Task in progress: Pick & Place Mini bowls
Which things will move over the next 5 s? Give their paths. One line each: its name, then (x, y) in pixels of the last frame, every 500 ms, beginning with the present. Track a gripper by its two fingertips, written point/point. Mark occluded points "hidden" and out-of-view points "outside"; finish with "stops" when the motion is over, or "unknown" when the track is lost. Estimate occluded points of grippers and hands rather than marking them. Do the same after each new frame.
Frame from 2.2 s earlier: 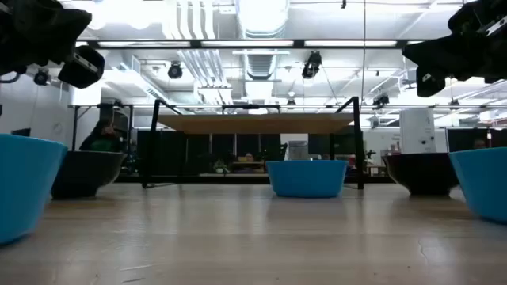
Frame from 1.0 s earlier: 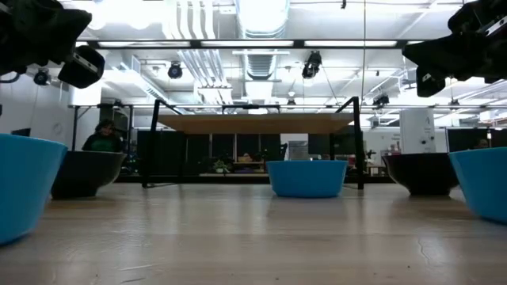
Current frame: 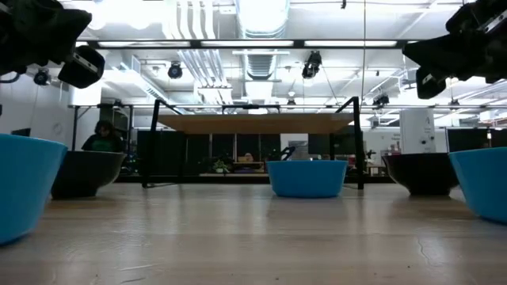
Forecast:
black mini bowl: (428, 174) (428, 174) (428, 174) (428, 174) (428, 174) (427, 174) (423, 173) (419, 173) (396, 148) (343, 85) (300, 46)
robot's right gripper: (403, 49)/(403, 49) (389, 76)/(389, 76) (394, 74)/(394, 74) (444, 109)/(444, 109) (445, 133)/(462, 141) (450, 153)/(467, 156) (449, 165)/(460, 167) (443, 170)/(445, 170) (412, 123)/(413, 124) (356, 49)/(356, 50) (314, 58)/(314, 59)

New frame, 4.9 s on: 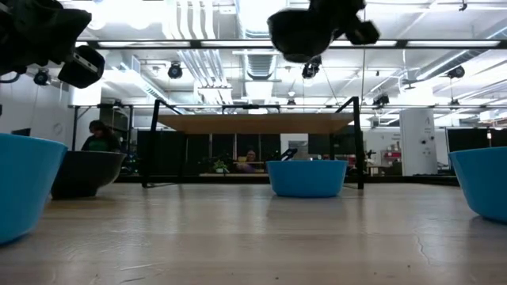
black mini bowl: (300, 36) (299, 85) (303, 98) (306, 102) stops
robot's left gripper: (84, 24)/(84, 24) (84, 24)/(84, 24) (85, 24)/(84, 24) (85, 24)/(84, 24) (85, 24)/(84, 24) (87, 25)/(87, 25) (109, 7)/(109, 7) (122, 33)/(121, 30) (109, 71)/(115, 50) (88, 109)/(100, 99) (68, 137)/(78, 135)
robot's right gripper: (317, 50)/(317, 50) (313, 91)/(314, 91) (319, 102)/(319, 102) (322, 107)/(323, 107) (320, 106)/(325, 109) (314, 94)/(325, 101) (315, 67)/(325, 76) (316, 40)/(325, 51) (314, 34)/(323, 46) (310, 26)/(319, 39) (303, 16)/(312, 31)

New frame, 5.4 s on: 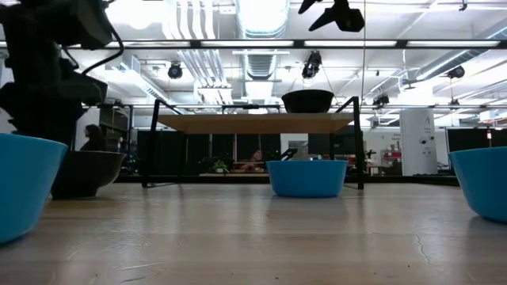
black mini bowl: (78, 174) (82, 174) (109, 137) (171, 45) (187, 6) (198, 0) (207, 0) (213, 0) hidden (223, 0) (245, 16)
robot's left gripper: (55, 156)/(67, 155) (43, 177)/(50, 175) (86, 149)/(86, 149) (164, 50)/(164, 49) (173, 11)/(173, 11) outside outside outside outside outside outside
robot's right gripper: (301, 14)/(309, 29) (300, 12)/(309, 28) (299, 8)/(308, 24) outside/(283, 5) outside outside outside outside outside outside (259, 14)/(260, 14)

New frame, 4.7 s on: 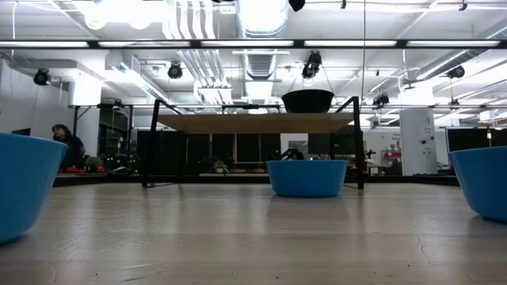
black mini bowl: (223, 0) (261, 26) (295, 57) (305, 78) (305, 89) (307, 97) stops
robot's right gripper: outside (281, 36)/(281, 36) (317, 66)/(317, 66) (319, 83)/(319, 84) (321, 94)/(321, 94) (323, 98)/(323, 98) (322, 98)/(324, 99) (317, 90)/(325, 95) (318, 76)/(325, 81) (306, 47)/(313, 53) (303, 32)/(308, 38)

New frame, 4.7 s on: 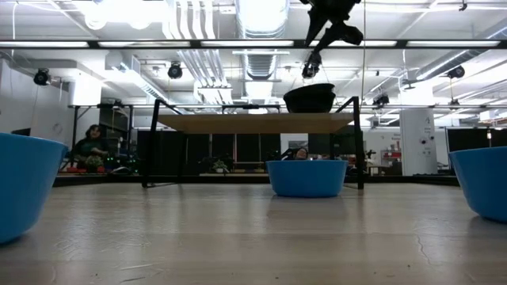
robot's left gripper: outside outside (130, 25)/(134, 12) (89, 84)/(98, 75) (65, 97)/(71, 79) outside outside outside outside outside (120, 32)/(120, 32)
robot's right gripper: (305, 46)/(312, 52) (302, 31)/(308, 37) (295, 13)/(299, 19) outside/(296, 2) outside outside outside outside outside outside outside

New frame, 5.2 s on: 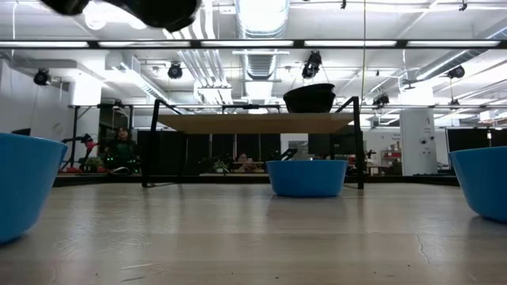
black mini bowl: (161, 2) (173, 3) (177, 1) (178, 3) (185, 0) (200, 0) hidden hidden hidden (308, 78) (305, 89)
robot's left gripper: (144, 14)/(144, 14) (155, 2)/(156, 2) (158, 2)/(158, 2) (159, 7)/(159, 7) outside outside outside outside stops
robot's right gripper: outside outside outside outside outside/(217, 2) outside outside (289, 26)/(289, 26) (320, 61)/(320, 61) (322, 83)/(322, 83) (320, 93)/(320, 93)

